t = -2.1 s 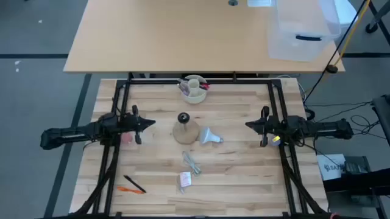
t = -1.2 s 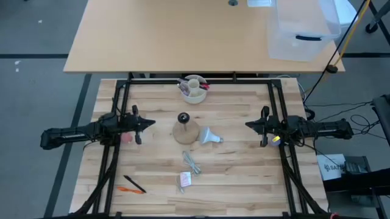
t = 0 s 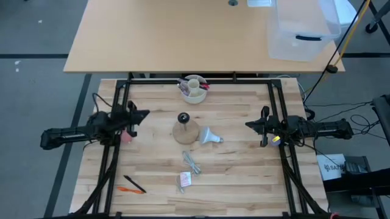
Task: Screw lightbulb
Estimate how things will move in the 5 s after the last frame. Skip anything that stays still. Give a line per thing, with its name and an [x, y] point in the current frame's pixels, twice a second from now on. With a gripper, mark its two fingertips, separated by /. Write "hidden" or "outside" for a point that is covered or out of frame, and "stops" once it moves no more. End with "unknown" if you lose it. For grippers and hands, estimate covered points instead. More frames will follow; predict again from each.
robot's left gripper: [150, 112]/[150, 112] [139, 103]/[139, 103] [174, 103]/[174, 109] [203, 105]/[202, 113] [215, 125]/[214, 133] [215, 137]/[213, 146] [204, 124]/[205, 126] [180, 122]/[180, 122] [171, 125]/[171, 126] [174, 130]/[176, 135] [175, 130]/[177, 134]
robot's right gripper: [245, 124]/[245, 124] [245, 124]/[245, 124] [245, 124]/[245, 124] [245, 124]/[245, 124] [245, 124]/[245, 124] [248, 119]/[248, 119] [244, 123]/[244, 123] [232, 125]/[232, 125] [219, 132]/[219, 130] [212, 143]/[215, 132] [211, 143]/[213, 132]

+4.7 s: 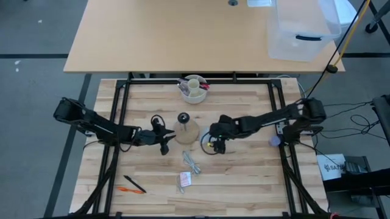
white light bulb: [210, 136] [209, 136] [207, 132] [204, 126] [202, 119] [196, 115] [190, 111] [186, 106] [183, 104] [181, 104] [180, 105]
robot's left gripper: [175, 131]/[176, 135] [175, 130]/[177, 134] [175, 129]/[177, 133] [175, 129]/[177, 133] [178, 131]/[179, 135] [171, 124]/[172, 128] [161, 106]/[162, 111] [166, 99]/[168, 105] [176, 94]/[178, 101] [177, 96]/[178, 102] [179, 96]/[181, 102]
robot's right gripper: [212, 142]/[215, 130] [209, 142]/[212, 132] [210, 139]/[211, 133] [208, 134]/[209, 128] [202, 125]/[203, 118] [194, 119]/[195, 112] [184, 118]/[185, 110] [179, 112]/[180, 105] [176, 110]/[177, 103] [174, 112]/[175, 105] [174, 113]/[174, 106]

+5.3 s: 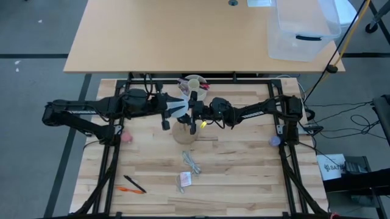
robot's left gripper: [183, 99]/[184, 105] [183, 99]/[184, 105] [185, 100]/[186, 106] [177, 96]/[178, 102] [172, 96]/[173, 100] [174, 103]/[174, 103] [178, 104]/[178, 104] [180, 106]/[180, 106] [181, 106]/[181, 106] [183, 107]/[183, 107] [184, 107]/[184, 107]
robot's right gripper: [173, 114]/[173, 107] [173, 114]/[173, 108] [173, 115]/[173, 109] [173, 115]/[173, 109] [173, 115]/[173, 108] [173, 115]/[173, 108] [173, 115]/[173, 109] [172, 118]/[174, 107] [177, 117]/[180, 106] [183, 119]/[186, 108] [196, 120]/[199, 109]

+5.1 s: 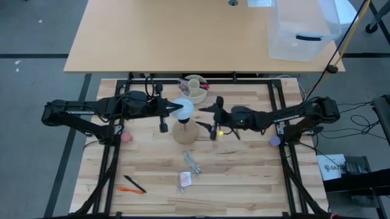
robot's left gripper: [184, 107]/[184, 107] [184, 108]/[184, 108] [184, 107]/[184, 107] [184, 106]/[184, 106] [183, 106]/[183, 106] [183, 107]/[183, 107] [184, 105]/[184, 105] [184, 103]/[184, 103] [181, 100]/[181, 101] [163, 103]/[164, 103] [166, 110]/[166, 110]
robot's right gripper: [195, 121]/[198, 110] [192, 117]/[195, 106] [190, 118]/[192, 106] [191, 132]/[191, 119] [192, 121]/[195, 109] [188, 116]/[192, 104] [188, 121]/[192, 109] [188, 123]/[192, 110] [189, 120]/[194, 108] [190, 119]/[195, 107] [196, 109]/[198, 105]

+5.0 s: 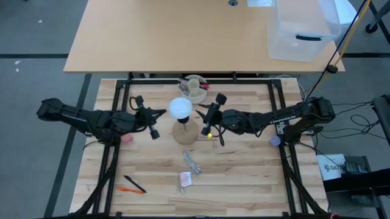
robot's left gripper: [166, 110]/[166, 110] [169, 115]/[169, 115] [169, 110]/[169, 110] [169, 109]/[169, 109] [167, 105]/[167, 105] [169, 118]/[169, 118] [170, 113]/[170, 113] [170, 111]/[170, 111] [170, 104]/[170, 104] [164, 107]/[164, 107] [170, 112]/[170, 112]
robot's right gripper: [196, 109]/[198, 105] [194, 101]/[194, 100] [193, 102]/[193, 102] [193, 106]/[193, 106] [195, 111]/[195, 111] [195, 104]/[195, 104] [194, 102]/[194, 102] [193, 107]/[193, 107] [193, 115]/[193, 115] [196, 106]/[196, 106] [195, 100]/[195, 100]

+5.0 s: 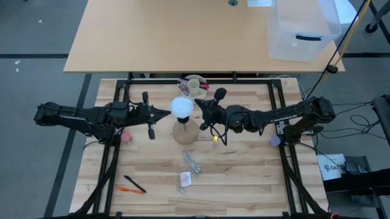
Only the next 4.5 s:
robot's left gripper: [170, 112]/[170, 112] [170, 108]/[170, 108] [169, 104]/[169, 104] [167, 106]/[167, 106] [171, 114]/[171, 114] [170, 108]/[170, 108] [170, 102]/[170, 102] [163, 105]/[163, 105] [171, 112]/[171, 112] [170, 106]/[170, 106]
robot's right gripper: [195, 100]/[195, 100] [194, 106]/[194, 106] [192, 117]/[192, 117] [195, 113]/[195, 113] [194, 100]/[194, 100] [193, 104]/[193, 104] [191, 115]/[191, 115] [195, 107]/[195, 107] [193, 101]/[193, 101] [192, 109]/[192, 109]

